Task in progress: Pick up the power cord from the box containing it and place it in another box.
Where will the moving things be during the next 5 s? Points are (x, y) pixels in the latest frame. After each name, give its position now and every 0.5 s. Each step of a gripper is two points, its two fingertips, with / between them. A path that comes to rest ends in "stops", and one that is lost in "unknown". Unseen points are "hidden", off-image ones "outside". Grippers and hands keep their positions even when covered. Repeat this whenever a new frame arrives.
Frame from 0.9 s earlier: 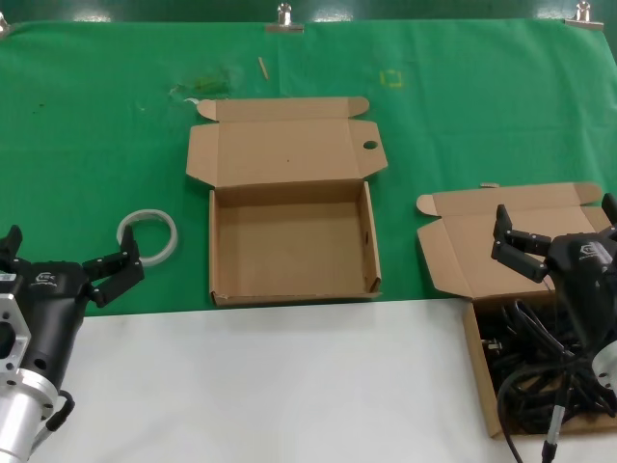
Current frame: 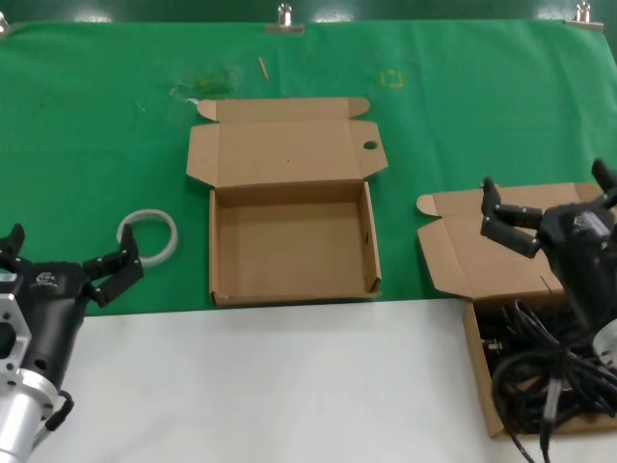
bundled black power cord: (564, 359) (564, 359) (564, 359) (564, 359) (563, 357) (562, 356) (537, 290) (496, 181) (336, 175) (318, 202) (300, 229)
robot's left gripper: (27, 215)/(133, 220) (39, 210)/(125, 214) (58, 205)/(111, 208) (77, 203)/(95, 204) (83, 203)/(89, 203) stops
robot's right gripper: (488, 186)/(593, 167) (562, 238)/outside outside (577, 371)/outside (552, 360)/(600, 335) (547, 360)/(570, 348) (567, 332)/(580, 323) (488, 192)/(503, 180) (327, 179)/(339, 169) (287, 217)/(296, 207) (284, 214)/(298, 199)

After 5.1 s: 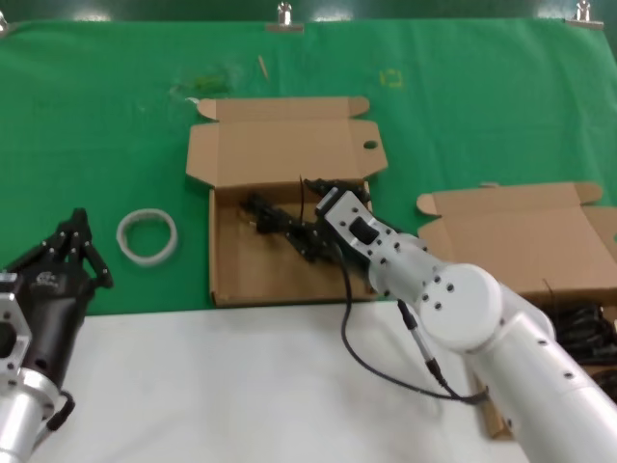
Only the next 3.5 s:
robot's left gripper: (83, 203)/(89, 203) (83, 203)/(89, 203) (78, 203)/(94, 204) (68, 204)/(105, 205) (43, 209)/(125, 213) (32, 213)/(134, 218) stops
robot's right gripper: (284, 209)/(301, 191) (375, 96)/(428, 66) (393, 110)/(477, 70) (413, 129)/(507, 93) (436, 149)/(534, 120) (461, 172)/(561, 151) (487, 200)/(588, 186) (491, 204)/(592, 192)

